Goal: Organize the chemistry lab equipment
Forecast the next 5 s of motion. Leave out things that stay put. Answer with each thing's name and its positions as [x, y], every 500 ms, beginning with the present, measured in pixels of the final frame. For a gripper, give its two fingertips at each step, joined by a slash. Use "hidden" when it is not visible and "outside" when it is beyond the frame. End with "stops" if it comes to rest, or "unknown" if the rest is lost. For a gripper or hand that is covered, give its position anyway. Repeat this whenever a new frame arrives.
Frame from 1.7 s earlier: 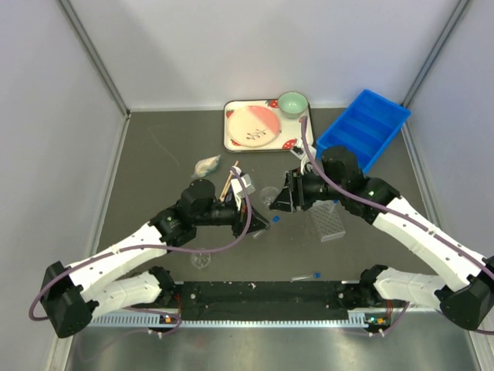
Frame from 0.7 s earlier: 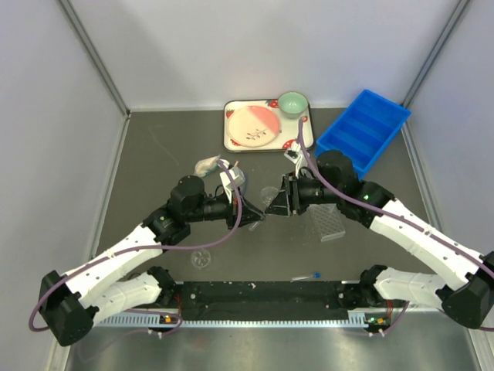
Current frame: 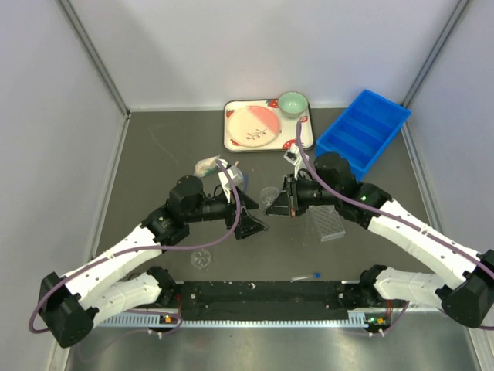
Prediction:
blue-capped test tube: [261, 219] [302, 203] [330, 206] [336, 208] stops
robot's left gripper: [259, 206]/[268, 226] [231, 200]/[248, 216] [214, 205]/[237, 216] [215, 206]/[238, 218] [216, 207]/[238, 219] [216, 207]/[238, 219] [216, 207]/[238, 219] [218, 208]/[240, 220] [231, 210]/[250, 224] [266, 236]/[281, 257] [286, 249]/[298, 273]
robot's right gripper: [266, 212]/[266, 211] [301, 196]/[302, 196] [335, 206]/[336, 206] [347, 205]/[347, 206] [343, 202]/[344, 202] [341, 203]/[341, 203] [339, 206]/[340, 206] [334, 206]/[341, 208] [336, 202]/[350, 206] [342, 190]/[358, 193] [340, 197]/[356, 199]

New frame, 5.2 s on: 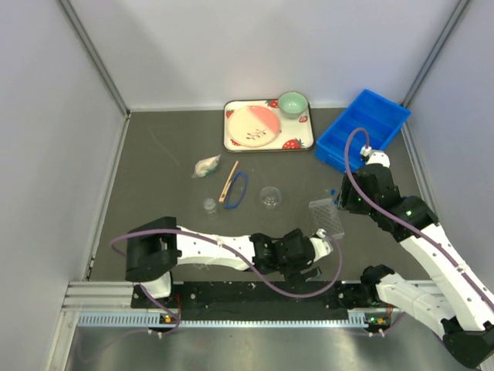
blue-capped test tube: [306, 277] [306, 277] hidden hidden hidden [281, 228] [277, 226] [274, 221] [273, 221] [284, 216] [307, 210]
robot's left gripper: [289, 252]/[300, 277] [292, 259]/[303, 283] [294, 268]/[300, 281] [299, 275]/[299, 275] [290, 245]/[290, 245] [273, 237]/[273, 237] [271, 229]/[271, 229] [270, 224]/[270, 224] [269, 224]/[269, 224] [268, 217]/[270, 224] [254, 208]/[263, 223]
robot's right gripper: [339, 198]/[355, 200] [338, 199]/[354, 201] [337, 202]/[352, 204] [336, 202]/[351, 203] [331, 196]/[346, 197] [287, 190]/[296, 188] [276, 200]/[281, 198] [274, 210]/[277, 206] [274, 212]/[275, 211] [275, 212]/[276, 211] [308, 204]/[311, 204]

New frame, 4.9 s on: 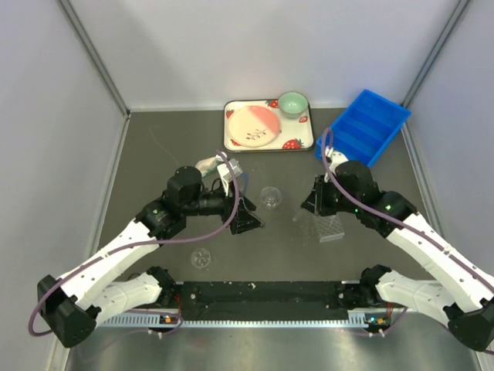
blue-capped test tube: [303, 209] [335, 216] [339, 219] [340, 218] [337, 217] [336, 217] [335, 217] [335, 217] [335, 217] hidden hidden
robot's left gripper: [256, 208]/[265, 223] [250, 212]/[259, 228] [250, 213]/[259, 229] [250, 214]/[259, 229] [250, 214]/[259, 229] [251, 215]/[260, 230] [251, 215]/[260, 230] [251, 215]/[260, 230] [251, 216]/[260, 231] [249, 215]/[258, 230] [240, 216]/[253, 232]
robot's right gripper: [302, 205]/[305, 205] [336, 207]/[339, 207] [345, 209]/[347, 210] [344, 211]/[347, 212] [341, 209]/[343, 210] [342, 209]/[345, 209] [340, 210]/[343, 211] [337, 212]/[343, 213] [336, 212]/[347, 215] [317, 206]/[335, 206] [291, 217]/[312, 215]

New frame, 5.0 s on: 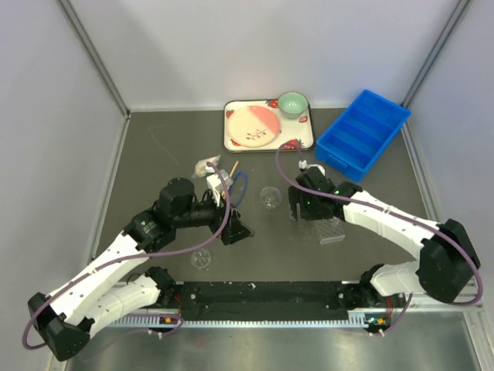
clear test tube rack: [327, 222] [327, 222] [337, 221] [353, 221] [367, 222] [373, 223] stops
robot's left gripper: [240, 215]/[254, 232] [237, 216]/[251, 233] [237, 216]/[251, 233] [238, 216]/[252, 232] [238, 216]/[252, 232] [233, 215]/[248, 231] [227, 210]/[245, 225] [226, 212]/[244, 227] [225, 216]/[243, 230] stops
robot's right gripper: [291, 217]/[313, 215] [289, 223]/[310, 222] [299, 223]/[320, 223] [315, 215]/[336, 220] [330, 214]/[351, 222] [333, 213]/[353, 221] [319, 169]/[341, 176] [352, 151]/[371, 163] [364, 155]/[383, 166] [365, 162]/[376, 168] [366, 165]/[367, 166]

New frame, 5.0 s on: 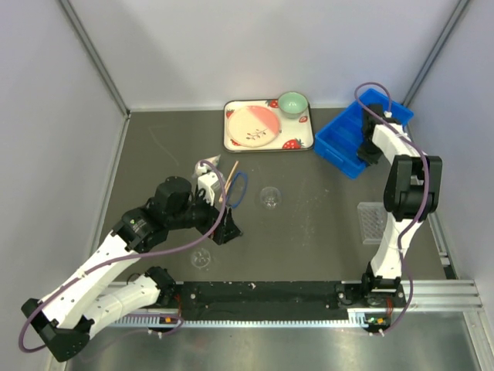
blue compartment bin: [363, 133] [359, 134] [343, 140] [326, 165] [314, 186] [304, 194] [286, 197] [265, 201] [251, 199] [262, 199] [285, 195]
clear glass beaker: [270, 197] [270, 197] [270, 197] [270, 197] [270, 197] [266, 197] [247, 198] [223, 200] [208, 199] stops
blue safety glasses: [235, 190] [235, 190] [235, 190] [235, 190] [235, 190] [235, 190] [233, 189] [222, 187] [205, 188] stops
wooden test tube clamp: [228, 182] [228, 182] [228, 182] [228, 182] [228, 182] [228, 182] [227, 181] [217, 179] [202, 178] stops
robot's left gripper: [224, 218]/[242, 232] [220, 218]/[239, 233] [217, 218]/[235, 234] [211, 217]/[229, 233] [208, 221]/[226, 237] [208, 225]/[226, 240] [208, 224]/[226, 238] [209, 223]/[228, 237] stops
robot's right gripper: [366, 165]/[367, 166] [371, 161]/[372, 162] [363, 165]/[364, 166] [353, 189]/[355, 189] [343, 211]/[344, 212] [332, 221]/[334, 221] [314, 225]/[316, 225] [295, 228]/[297, 228] [280, 223]/[282, 223] [292, 226]/[293, 226] [313, 226]/[314, 226]

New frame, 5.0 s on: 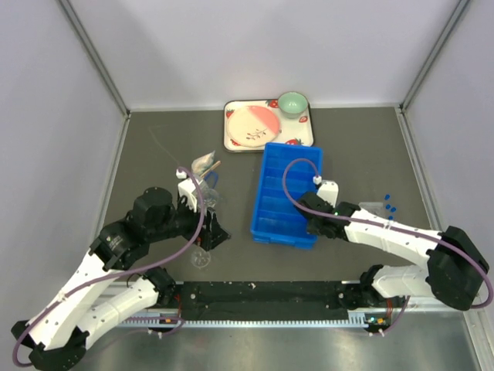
clear glass beaker: [208, 199] [208, 199] [208, 199] [208, 199] [208, 199] [207, 199] [207, 199] [206, 199] [208, 195] [209, 191] [211, 182]
robot's left gripper: [211, 221]/[230, 234] [203, 217]/[226, 228] [195, 205]/[222, 209] [195, 199]/[220, 199] [200, 194]/[225, 194] [197, 194]/[222, 193] [196, 195]/[221, 194] [196, 197]/[220, 195] [198, 199]/[220, 198] [198, 200]/[220, 199] [203, 177]/[226, 175]
robot's right gripper: [314, 226]/[315, 226] [313, 231]/[331, 231] [307, 194]/[327, 194] [303, 194]/[324, 193] [303, 200]/[325, 197] [302, 201]/[324, 198] stops

